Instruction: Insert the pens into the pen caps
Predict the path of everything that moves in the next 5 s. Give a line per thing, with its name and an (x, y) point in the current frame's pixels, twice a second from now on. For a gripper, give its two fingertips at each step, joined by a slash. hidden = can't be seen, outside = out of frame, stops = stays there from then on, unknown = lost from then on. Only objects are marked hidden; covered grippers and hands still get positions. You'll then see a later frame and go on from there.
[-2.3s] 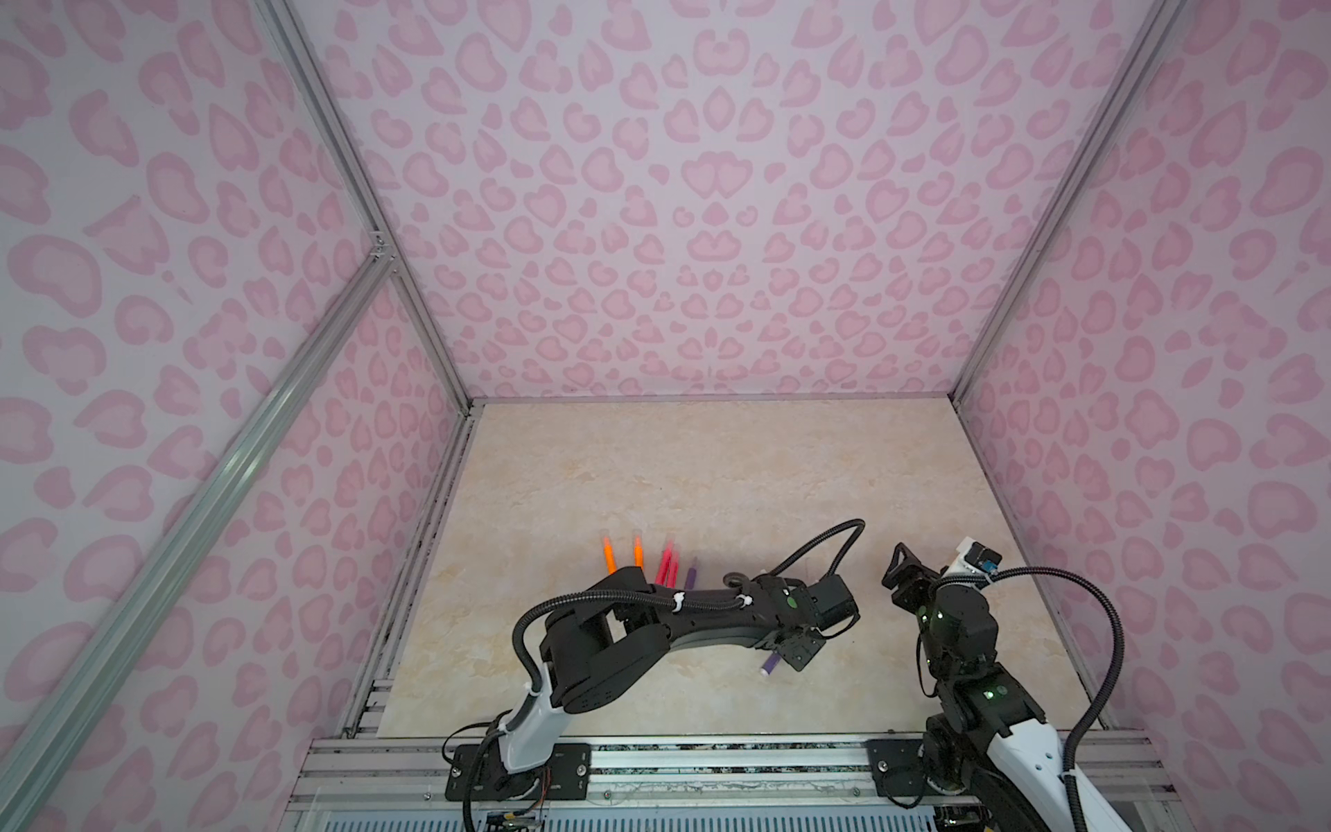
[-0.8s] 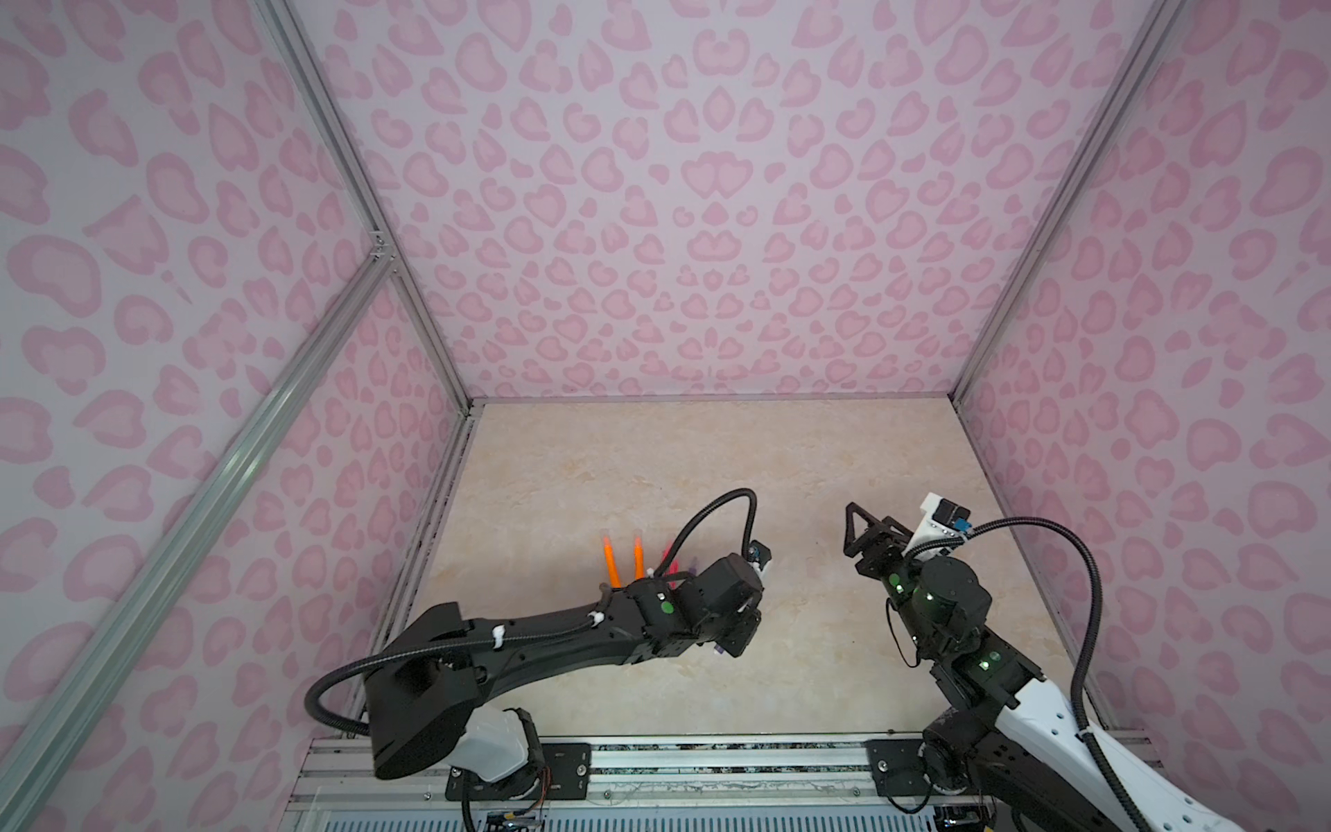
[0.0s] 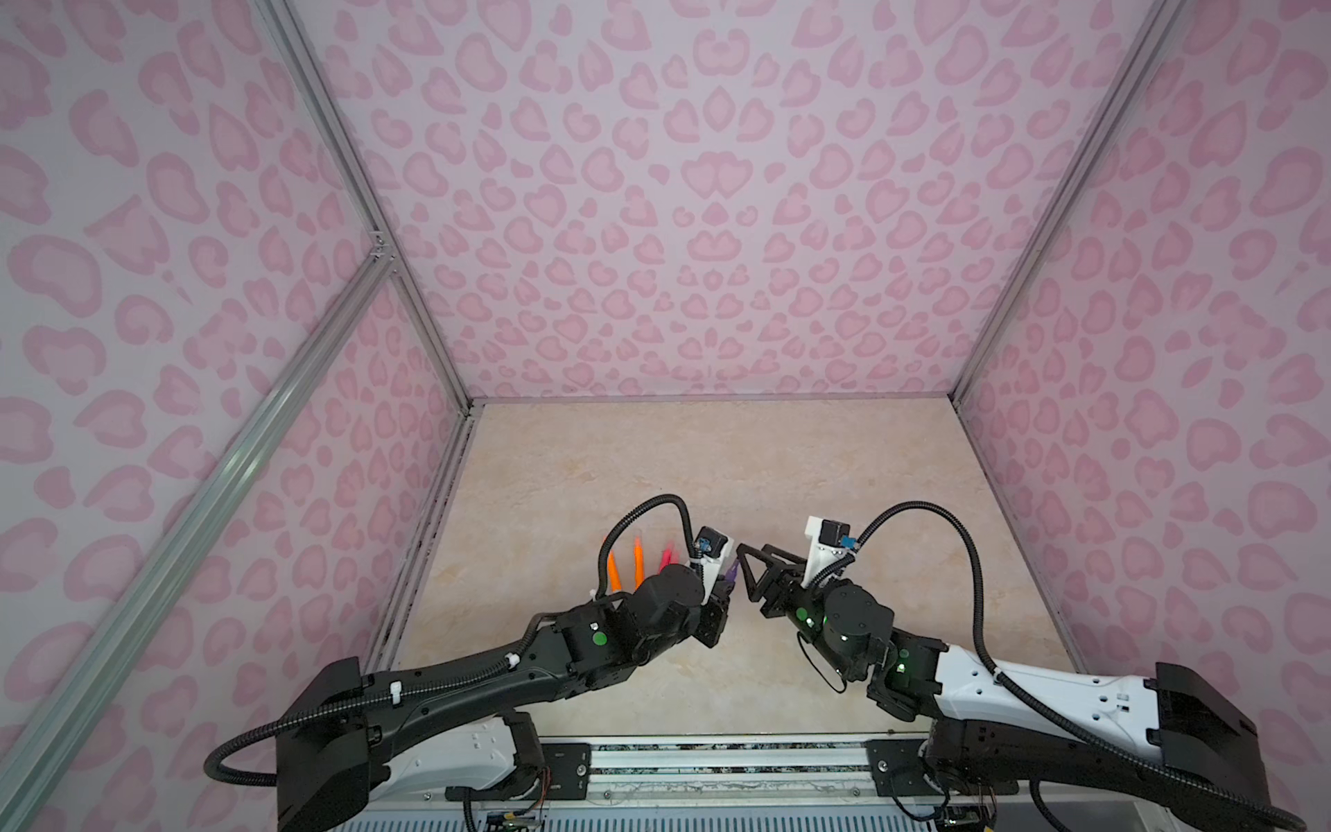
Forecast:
robot's right gripper: (739, 547)/(762, 548) (724, 556)/(746, 557) (728, 556)/(739, 557) (728, 553)/(729, 553) (725, 555)/(727, 555) (726, 550)/(728, 550) (723, 546)/(748, 549) (796, 512)/(827, 524) (805, 538)/(835, 546) (799, 560)/(823, 563) (802, 562)/(820, 563)

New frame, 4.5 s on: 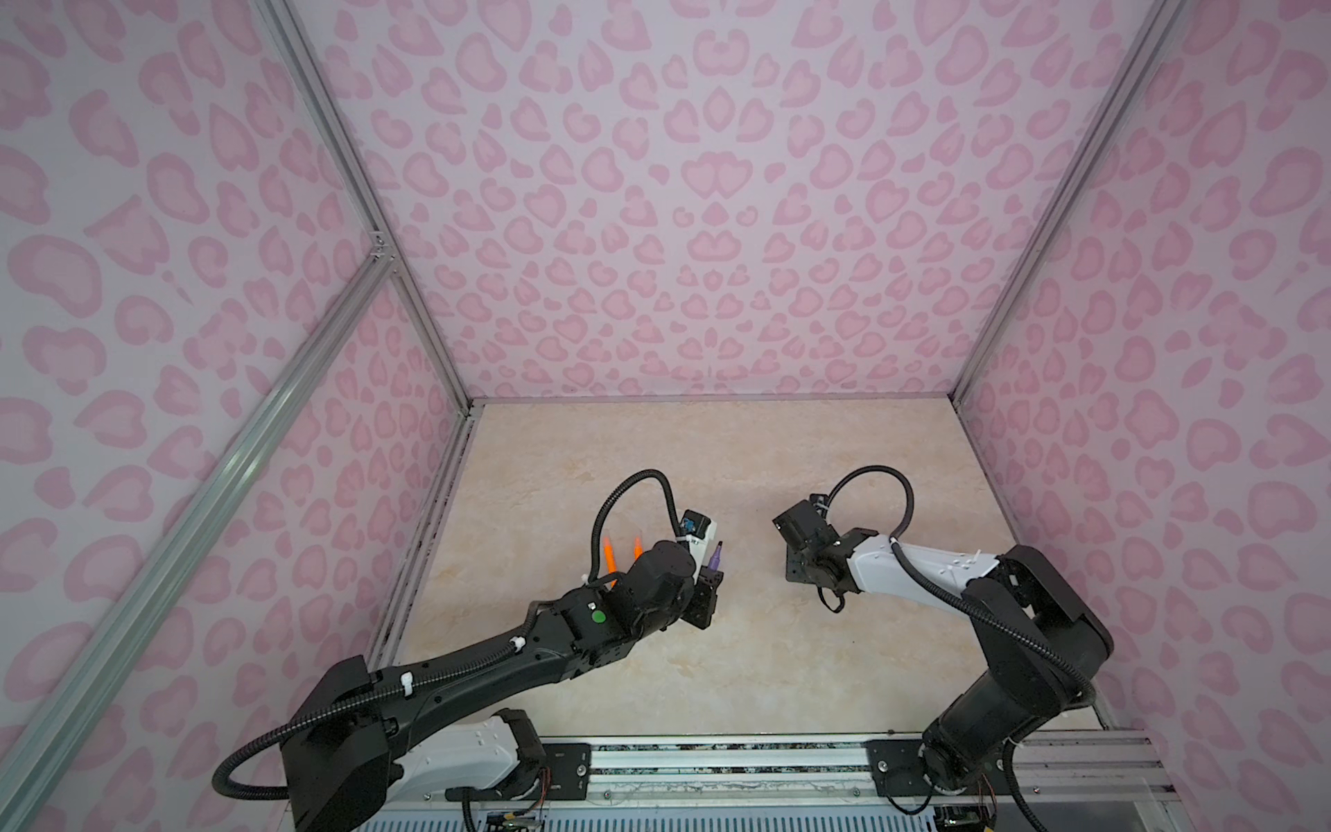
purple pen: (709, 570) (709, 570) (711, 570) (715, 574) (728, 584) (740, 592) (738, 591) (734, 587) (720, 587) stops
clear pen cap: hidden hidden hidden hidden hidden (772, 530) (759, 541) (747, 543) (734, 549) (724, 557) (722, 549)
robot's left gripper: (714, 572)/(721, 576) (715, 573)/(722, 576) (716, 573)/(723, 577) (718, 575)/(725, 579) (741, 590)/(748, 595) (751, 597)/(757, 602) (747, 592)/(754, 597) (742, 589)/(749, 594) (732, 584)/(738, 589) (724, 585)/(731, 590) (722, 579)/(729, 583)
robot's right gripper: (799, 560)/(823, 563) (802, 562)/(820, 563) (804, 564)/(816, 565) (813, 565)/(819, 565) (806, 524)/(811, 525) (772, 523)/(776, 524) (761, 537)/(765, 538) (748, 540)/(752, 540) (736, 547)/(740, 547) (724, 556)/(728, 556) (729, 532)/(751, 534)

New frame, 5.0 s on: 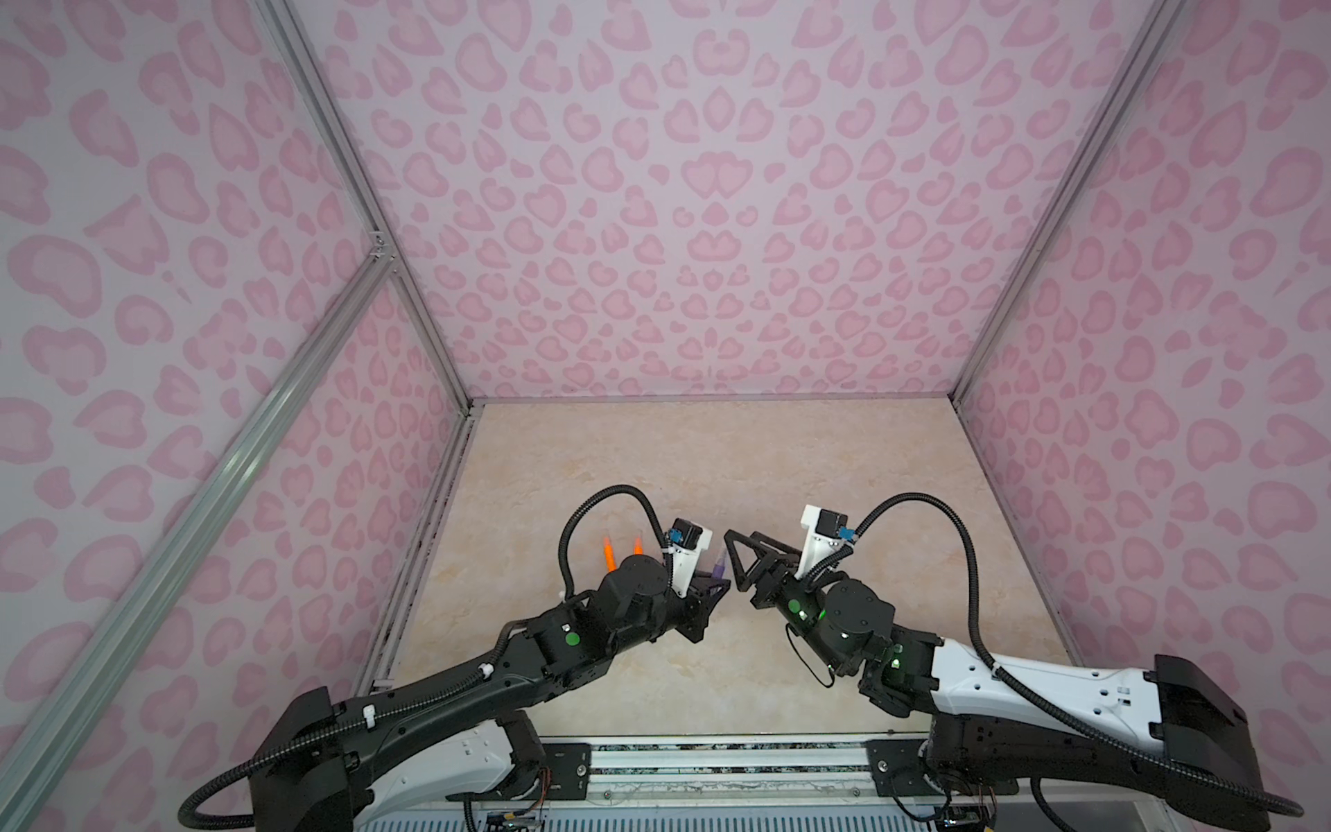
purple pen: (711, 582) (711, 582) (707, 582) (697, 589) (686, 611) (679, 626) (676, 628) (659, 562) (695, 578) (704, 586) (714, 593)
clear pen cap: (722, 549) (720, 551) (715, 551) (705, 557) (695, 578) (689, 592) (686, 595) (661, 528) (701, 545) hidden hidden
robot's left gripper: (722, 579)/(729, 583) (721, 578)/(728, 583) (720, 578)/(726, 582) (709, 583)/(716, 587) (698, 595)/(705, 599) (692, 605)/(697, 609) (690, 606)/(695, 610) (666, 556)/(673, 557) (701, 572)/(708, 572) (717, 589)/(724, 590) (713, 588)/(723, 588)
robot's right gripper: (729, 532)/(752, 534) (706, 520)/(724, 522) (706, 524)/(709, 524) (694, 536)/(699, 536) (688, 552)/(693, 553) (678, 564)/(684, 564) (679, 565)/(684, 565) (736, 547)/(766, 552) (856, 489)/(901, 512) (876, 514)/(925, 530) (880, 510)/(931, 521)

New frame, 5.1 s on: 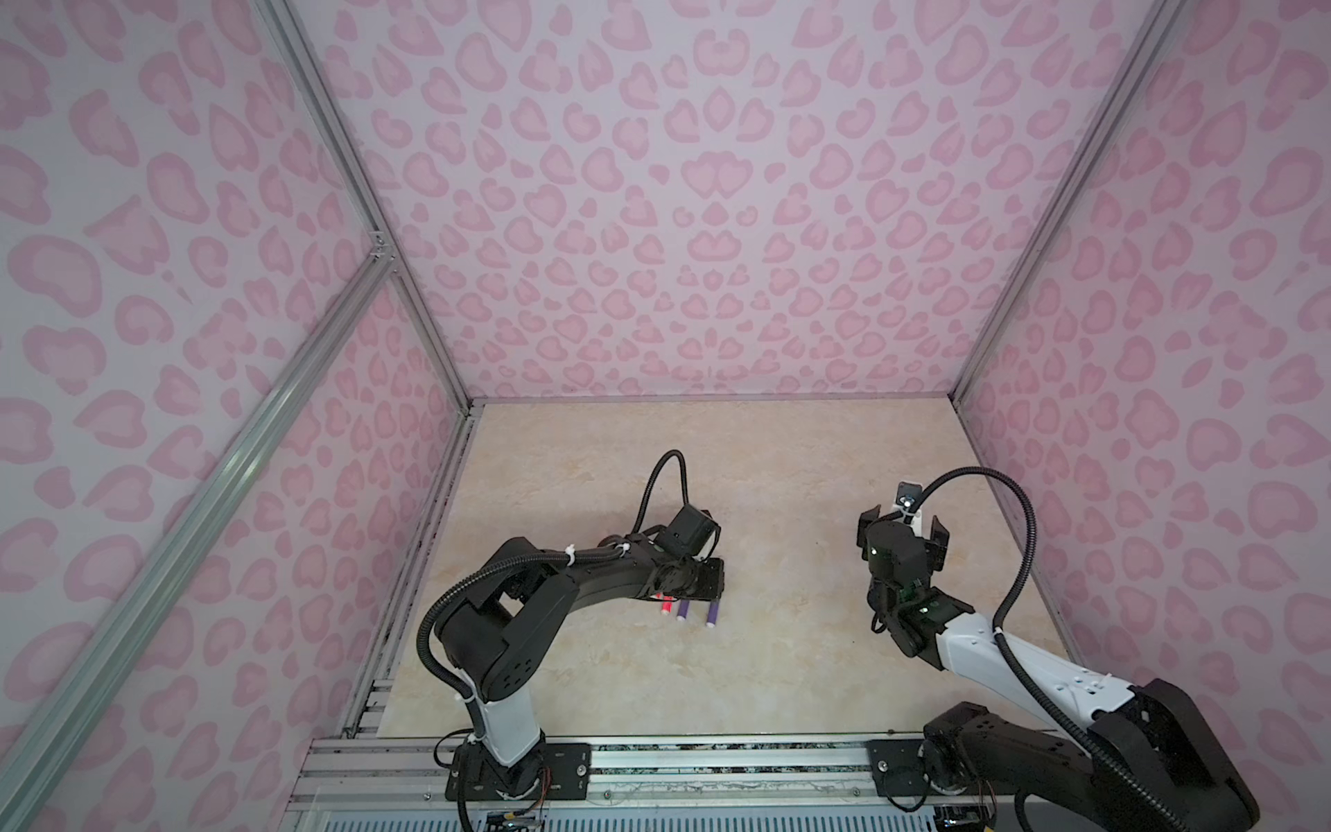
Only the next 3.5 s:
robot's left gripper: (712, 587)/(723, 587) (711, 585)/(726, 586) (630, 533)/(657, 535) (492, 547)/(540, 529) (489, 530)/(540, 514) (483, 529)/(534, 513) (498, 515)/(549, 504) (498, 517)/(549, 505)
robot's right gripper: (881, 508)/(932, 519) (909, 514)/(961, 532) (888, 493)/(946, 507) (885, 500)/(940, 508) (893, 510)/(945, 521) (883, 502)/(937, 510) stops

